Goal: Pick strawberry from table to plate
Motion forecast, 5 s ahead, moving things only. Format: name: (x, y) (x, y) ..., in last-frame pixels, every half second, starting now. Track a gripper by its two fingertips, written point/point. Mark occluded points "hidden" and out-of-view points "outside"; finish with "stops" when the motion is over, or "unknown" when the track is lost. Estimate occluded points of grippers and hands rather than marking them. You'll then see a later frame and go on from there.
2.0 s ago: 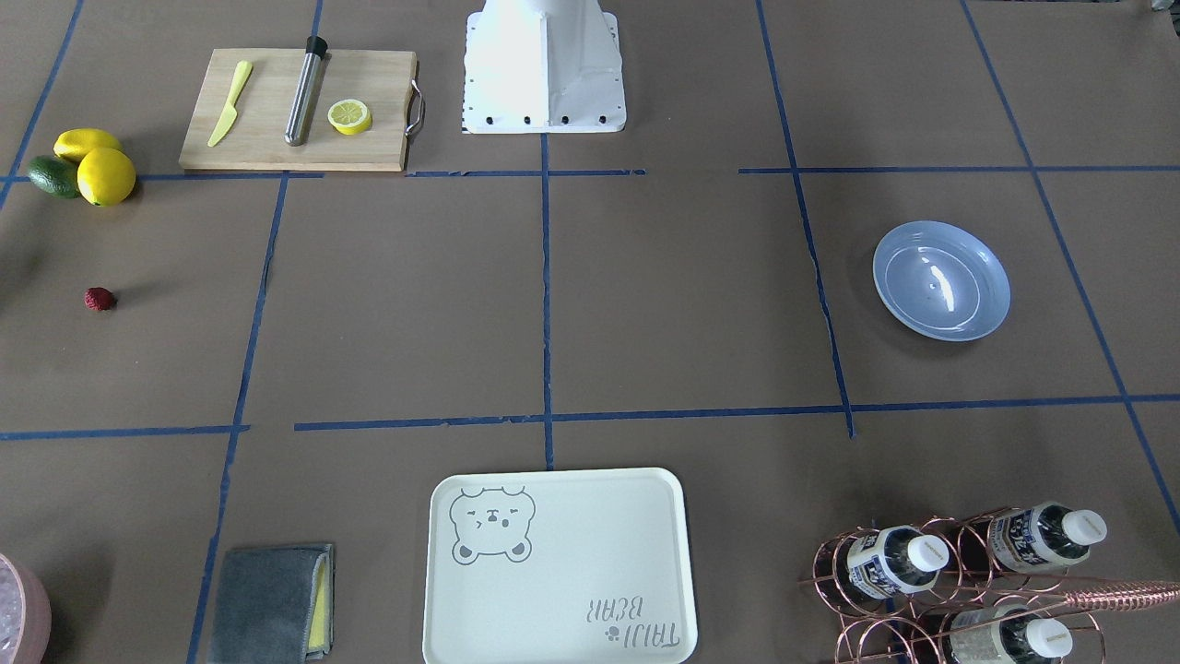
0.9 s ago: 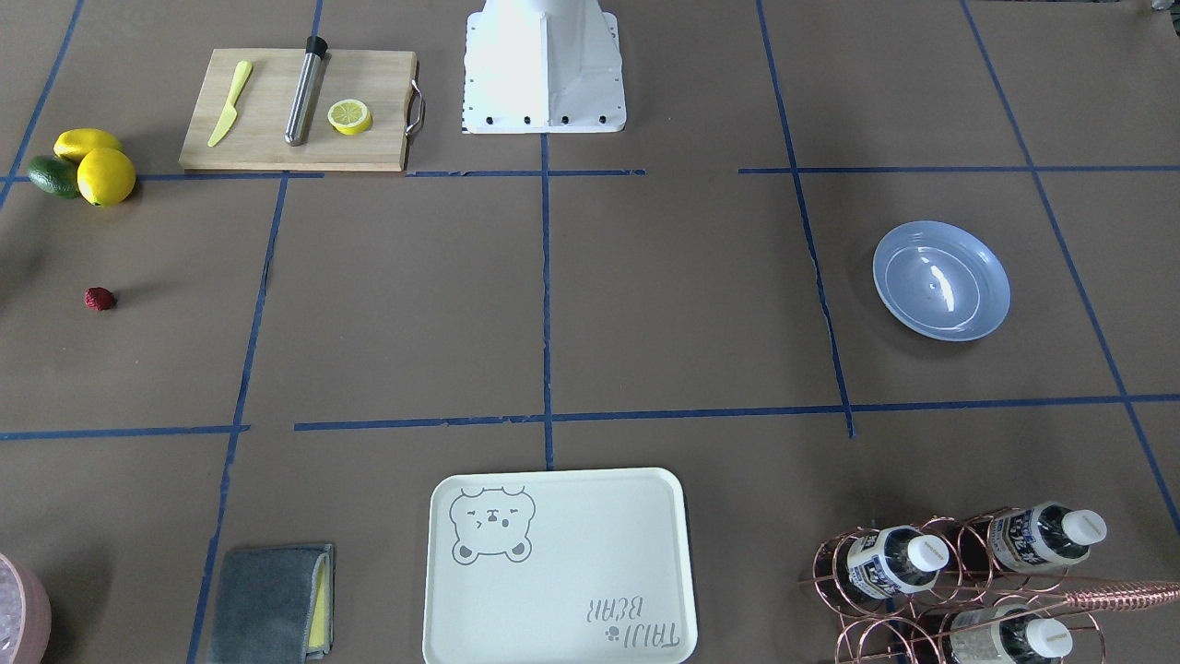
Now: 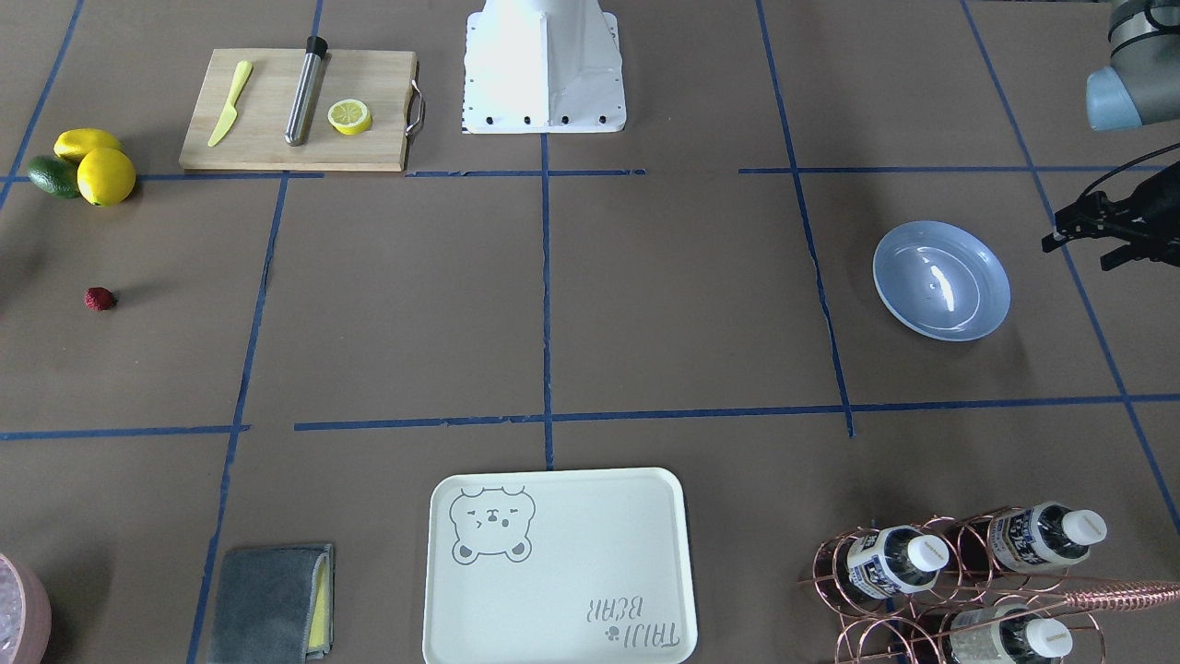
light blue plate: (940, 280) (940, 280) (940, 280) (933, 282) (925, 285) (873, 280) (741, 264) (609, 248) (538, 245) (541, 257) (542, 266)
robot's left gripper: (1099, 266)/(1044, 248) (1045, 278)/(995, 264) (1030, 290)/(980, 278) (1015, 293)/(976, 284) (1002, 294)/(970, 286) (954, 292)/(947, 291) (831, 277)/(827, 276) (643, 244)/(639, 243) (594, 256)/(590, 255) (599, 267)/(595, 266) (601, 272)/(597, 271)

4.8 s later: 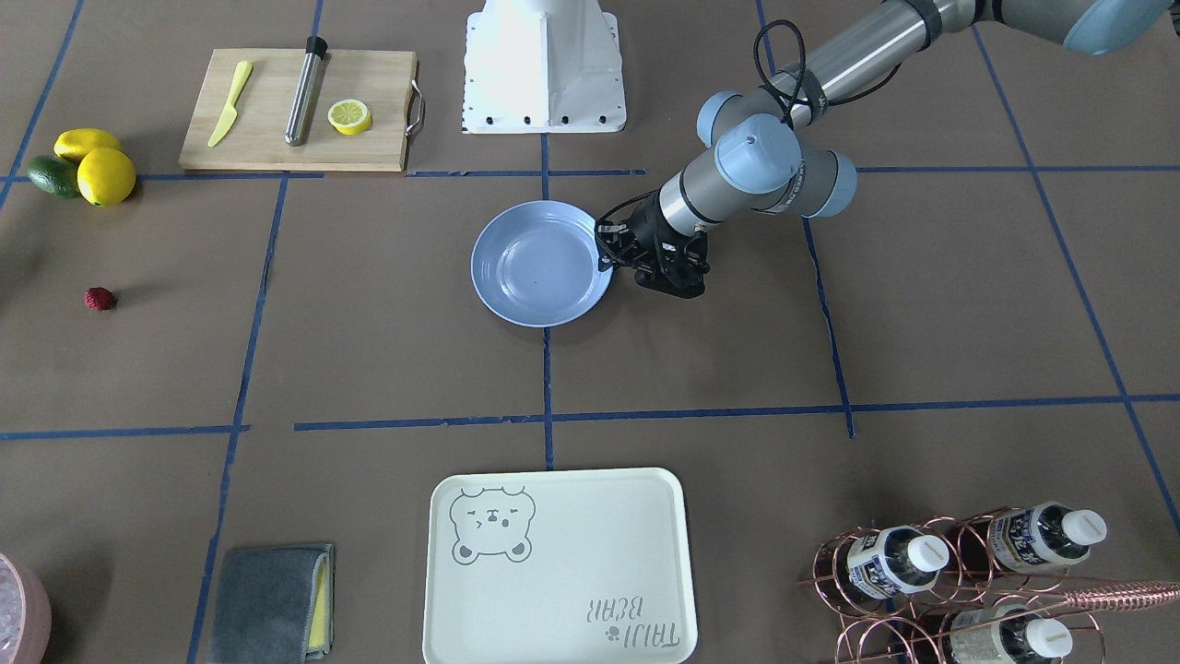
red strawberry: (100, 299) (100, 299) (100, 299) (100, 299) (100, 299) (100, 299) (100, 299) (147, 289) (224, 272) (349, 259) (509, 249)
robot's left gripper: (601, 270)/(597, 268) (601, 275)/(597, 274) (616, 284)/(586, 276) (616, 280)/(576, 267) (615, 278)/(575, 265) (617, 279)/(576, 266) (619, 279)/(578, 266) (620, 279)/(579, 267) (621, 272)/(580, 258) (669, 254)/(628, 238) (752, 238)/(713, 224)
robot's right gripper: outside outside outside (73, 245)/(5, 251) (108, 270)/(45, 277) (126, 282)/(64, 289) (131, 292)/(77, 299) (122, 296)/(99, 299) (207, 276)/(186, 278) (398, 251)/(377, 253) (539, 249)/(519, 248)

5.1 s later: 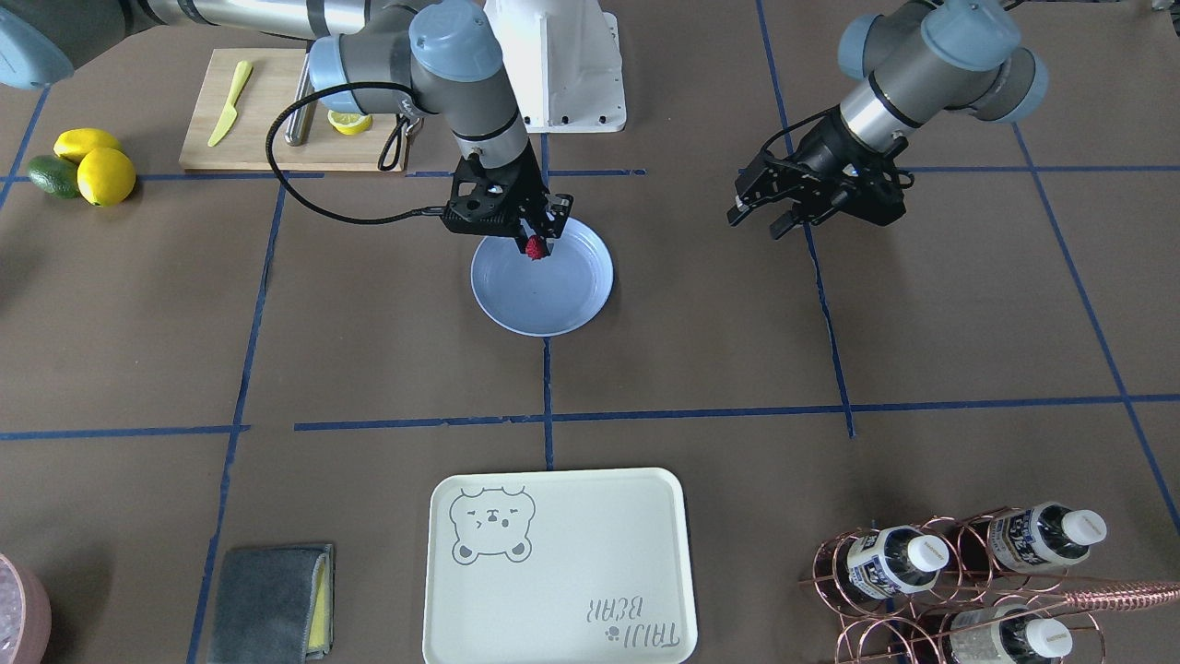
robot's left gripper: (766, 236)/(727, 223) (801, 237)/(762, 227) (801, 240)/(762, 229) (800, 241)/(761, 230) (800, 242)/(761, 231) (800, 242)/(761, 231) (841, 243)/(801, 231) (984, 248)/(937, 232) (1142, 248)/(1088, 229) outside outside
robot's right gripper: (549, 253)/(528, 251) (553, 269)/(533, 266) (550, 275)/(531, 271) (552, 275)/(532, 272) (553, 276)/(531, 272) (570, 272)/(519, 263) (530, 241)/(470, 233) (316, 234)/(252, 228) (31, 229)/outside outside outside

